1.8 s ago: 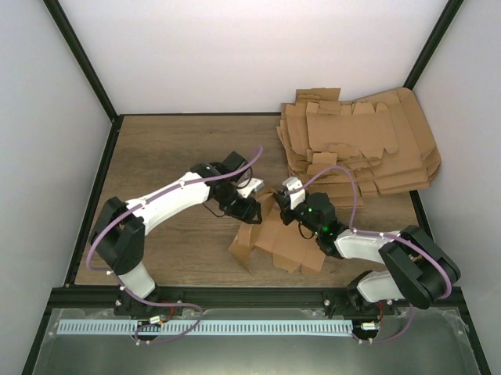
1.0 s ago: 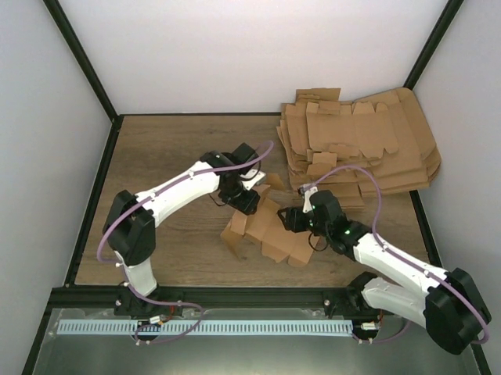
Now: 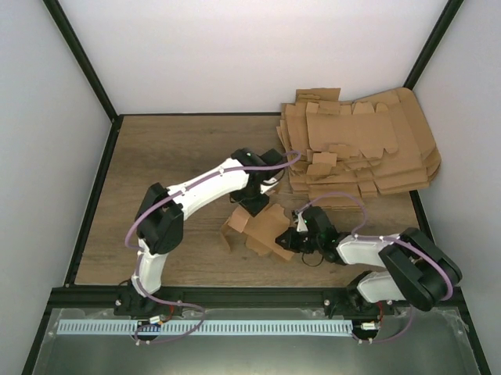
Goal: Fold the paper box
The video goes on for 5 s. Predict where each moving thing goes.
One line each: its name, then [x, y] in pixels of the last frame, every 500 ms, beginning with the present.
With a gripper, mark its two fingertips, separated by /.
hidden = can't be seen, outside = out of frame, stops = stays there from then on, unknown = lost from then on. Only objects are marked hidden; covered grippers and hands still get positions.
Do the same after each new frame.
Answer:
brown cardboard box blank: [259, 226] [264, 230] [263, 230] [263, 231] [261, 234] [258, 239] [259, 235] [259, 234] [260, 234] [264, 235] [266, 235]
robot's left gripper: [242, 202]/[254, 212] [242, 200]/[253, 212] [240, 201]/[250, 213] [238, 201]/[248, 213] [237, 200]/[248, 213] [239, 204]/[252, 217] [245, 193]/[264, 208] [234, 189]/[250, 196] [238, 203]/[251, 210] [242, 208]/[257, 216] [244, 209]/[259, 218]
robot's right gripper: [276, 241]/[276, 241] [278, 216]/[282, 217] [279, 193]/[291, 192] [274, 190]/[278, 188] [271, 196]/[272, 196] [274, 204]/[274, 204] [280, 203]/[280, 202] stops

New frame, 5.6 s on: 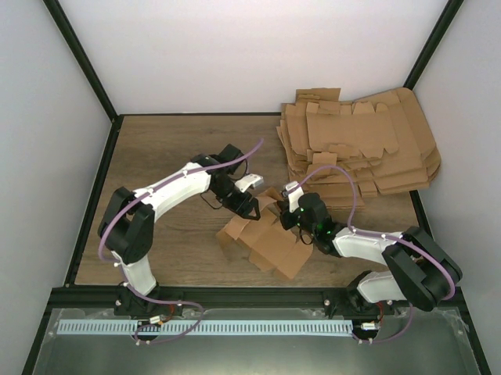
brown cardboard box blank: [267, 235] [267, 238] [268, 242] [266, 243] [265, 243] [266, 246] [267, 251] [267, 252] [267, 252] [267, 253] [264, 256]
robot's left gripper: [246, 211]/[258, 218] [245, 215]/[259, 224] [246, 215]/[259, 224] [245, 217]/[258, 223] [245, 215]/[257, 222] [249, 218]/[260, 227] stops
robot's right gripper: [278, 202]/[278, 202] [276, 207]/[277, 207] [277, 211]/[277, 211] [275, 219]/[276, 219] [272, 225]/[272, 225] [269, 228]/[272, 227] [264, 233]/[273, 227] [267, 237]/[276, 230] [289, 211]/[299, 208] [289, 198]/[298, 198] [280, 210]/[285, 209]

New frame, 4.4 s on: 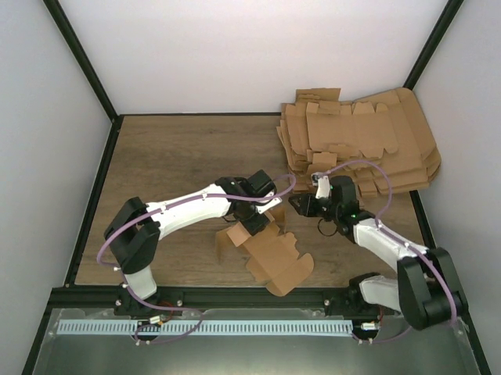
brown cardboard box blank: [267, 252] [264, 256] [261, 259] [259, 261] [255, 261] [257, 258] [262, 256] [266, 257] stops
robot's right gripper: [290, 199]/[298, 199] [280, 206]/[286, 206] [273, 223]/[279, 221] [271, 231]/[277, 225] [264, 240]/[269, 232] [261, 236]/[267, 230] [263, 233]/[269, 228] [266, 230]/[270, 226] [267, 223]/[268, 222] [265, 221]/[270, 219] [266, 218]/[267, 218]

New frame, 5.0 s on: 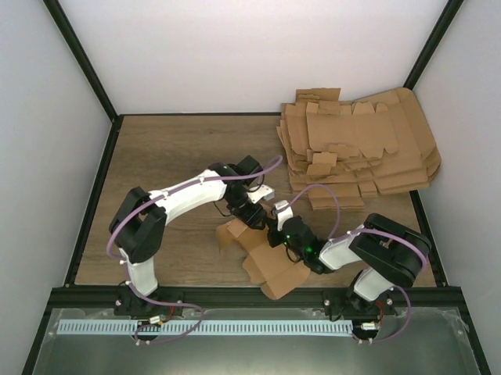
brown cardboard box blank: [266, 253] [265, 252] [266, 250] [267, 252] [267, 253] [263, 247] [257, 239] [250, 205] [251, 180] [250, 175] [244, 175]
robot's left gripper: [251, 219]/[263, 228] [248, 205]/[264, 216] [249, 198]/[264, 206] [255, 205]/[269, 213] [259, 209]/[271, 215] [260, 210]/[273, 217] [248, 174]/[268, 186] [205, 147]/[233, 160] [199, 177]/[227, 180] [214, 177]/[237, 180] [226, 173]/[227, 173]
robot's right gripper: [266, 218]/[267, 218] [265, 218]/[268, 216] [263, 218]/[268, 216] [268, 223]/[274, 219] [268, 225]/[273, 223] [267, 223]/[268, 222] [265, 216]/[266, 216] [270, 187]/[271, 187] [270, 178]/[271, 178] [271, 173]/[271, 174] [268, 172]/[268, 173]

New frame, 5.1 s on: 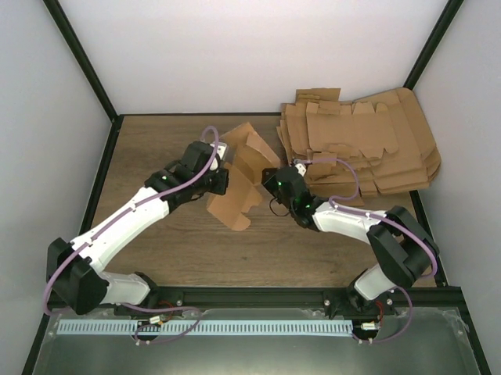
brown cardboard box blank: [243, 175] [240, 190] [239, 202] [241, 204] stops
robot's left gripper: [225, 174]/[226, 174] [223, 183]/[224, 183] [227, 198]/[228, 199] [229, 204]/[230, 205] [224, 198]/[236, 205] [220, 178]/[235, 186] [200, 162]/[222, 166] [210, 157]/[229, 159] [228, 178]/[241, 179] [235, 187]/[246, 188] [235, 186]/[247, 187]
robot's right gripper: [264, 171]/[268, 175] [253, 209]/[267, 213] [265, 203]/[282, 201] [275, 198]/[291, 198] [268, 194]/[283, 193] [266, 190]/[281, 188] [264, 189]/[278, 185] [263, 190]/[275, 186] [258, 194]/[270, 189] [261, 192]/[274, 186] [270, 171]/[285, 164]

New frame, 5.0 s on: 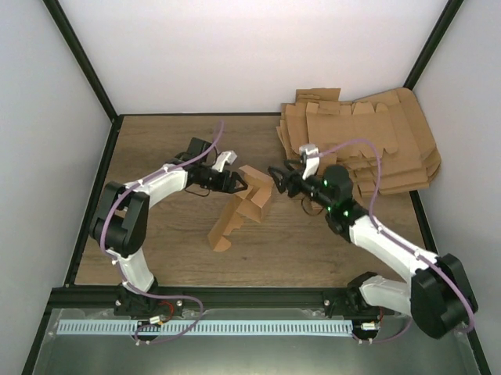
brown cardboard box blank: [241, 205] [242, 205] [240, 207] [235, 211] [230, 216] [229, 218] [230, 216] [229, 218] [228, 222] [229, 217] [229, 213]
robot's left gripper: [235, 185]/[247, 187] [225, 173]/[243, 178] [219, 192]/[237, 200] [222, 199]/[225, 200] [222, 194]/[224, 195] [214, 195]/[231, 203] [211, 205]/[226, 213] [217, 208]/[218, 208] [217, 209]/[218, 209] [219, 206]/[219, 206] [220, 202]/[220, 202]
robot's right gripper: [270, 167]/[285, 161] [254, 160]/[265, 158] [248, 173]/[256, 171] [238, 192]/[248, 185] [237, 209]/[250, 197] [234, 211]/[252, 195] [242, 198]/[256, 188] [239, 204]/[249, 195] [235, 212]/[245, 203] [238, 211]/[251, 199] [246, 214]/[261, 202]

